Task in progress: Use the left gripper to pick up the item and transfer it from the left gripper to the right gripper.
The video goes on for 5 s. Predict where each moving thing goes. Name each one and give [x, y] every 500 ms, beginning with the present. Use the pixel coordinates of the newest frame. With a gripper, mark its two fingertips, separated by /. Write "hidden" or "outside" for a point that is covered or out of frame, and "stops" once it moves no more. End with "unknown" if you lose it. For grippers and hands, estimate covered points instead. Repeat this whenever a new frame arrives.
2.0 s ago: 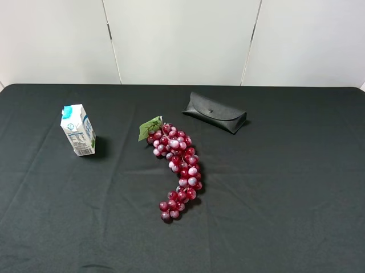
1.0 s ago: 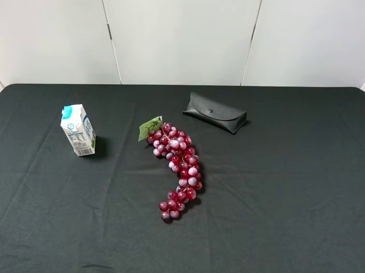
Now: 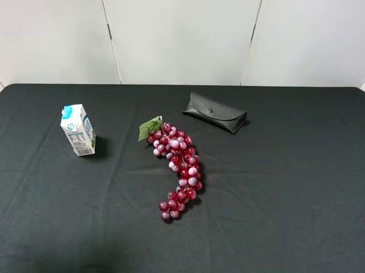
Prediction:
white and blue milk carton: [79, 130] [79, 130] [79, 130] [79, 130] [79, 130] [83, 131] [83, 130] [70, 121] [62, 109] [66, 103] [102, 98]
left gripper: outside [2, 121]/[49, 116] [43, 124]/[93, 120] [61, 130]/[106, 123] [65, 131]/[107, 122] [72, 128]/[98, 124] [73, 127]/[93, 123] [57, 116]/[82, 113] [46, 103]/[74, 100] [48, 97]/[78, 92] [86, 96]/[111, 87]

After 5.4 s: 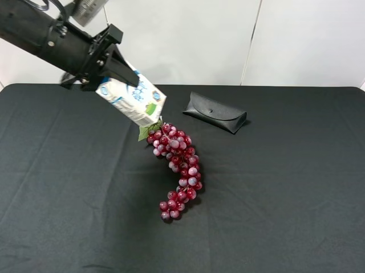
white and blue milk carton: [131, 94] [156, 97] [184, 109] [197, 106] [200, 104] [200, 105] [200, 105] [200, 105] [201, 107] stops
left gripper: [117, 96]/[137, 83] [143, 98]/[160, 85] [171, 110]/[190, 99] [183, 108]/[203, 96] [186, 105]/[206, 91] [187, 106]/[207, 93] [187, 106]/[207, 93] [187, 107]/[207, 93] [182, 109]/[215, 84] [178, 111]/[219, 79] [146, 91]/[175, 54]
right gripper: outside [343, 168]/[364, 128] [278, 156]/[318, 114] [214, 143]/[251, 93] [192, 136]/[227, 89] [185, 135]/[219, 91] [187, 133]/[216, 95] [189, 130]/[214, 99] [191, 132]/[215, 101] stops

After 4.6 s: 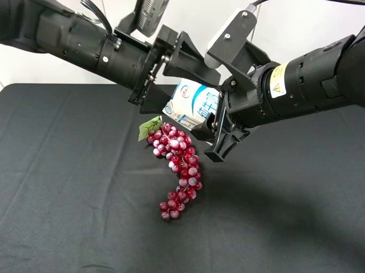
white and blue milk carton: [202, 109] [202, 109] [202, 109] [202, 109] [202, 109] [201, 109] [202, 112] [207, 118] [251, 126] [290, 129] [293, 144]
left gripper: [177, 111]/[218, 80] [138, 86]/[164, 47] [40, 64]/[75, 49] [0, 71]/[11, 56] outside outside outside outside outside outside outside
right gripper: [192, 133]/[216, 103] [192, 133]/[216, 103] [192, 133]/[216, 103] [192, 133]/[216, 103] [192, 133]/[216, 103] [191, 133]/[215, 103] [191, 136]/[216, 106] [195, 141]/[221, 112] [238, 143]/[267, 120] [273, 142]/[303, 125] [277, 155]/[305, 141]

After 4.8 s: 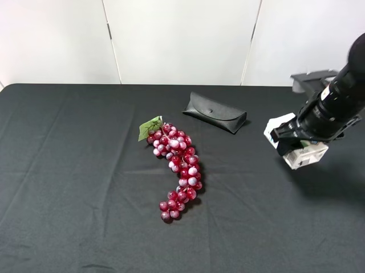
white and blue milk carton: [296, 141] [288, 148] [281, 153] [280, 157] [278, 160] stops
right gripper: [279, 153]/[308, 139] [273, 159]/[301, 146] [267, 163]/[296, 150] [263, 162]/[299, 148] [269, 158]/[307, 143] [304, 148]/[332, 134] [339, 138]/[357, 125] outside outside outside outside

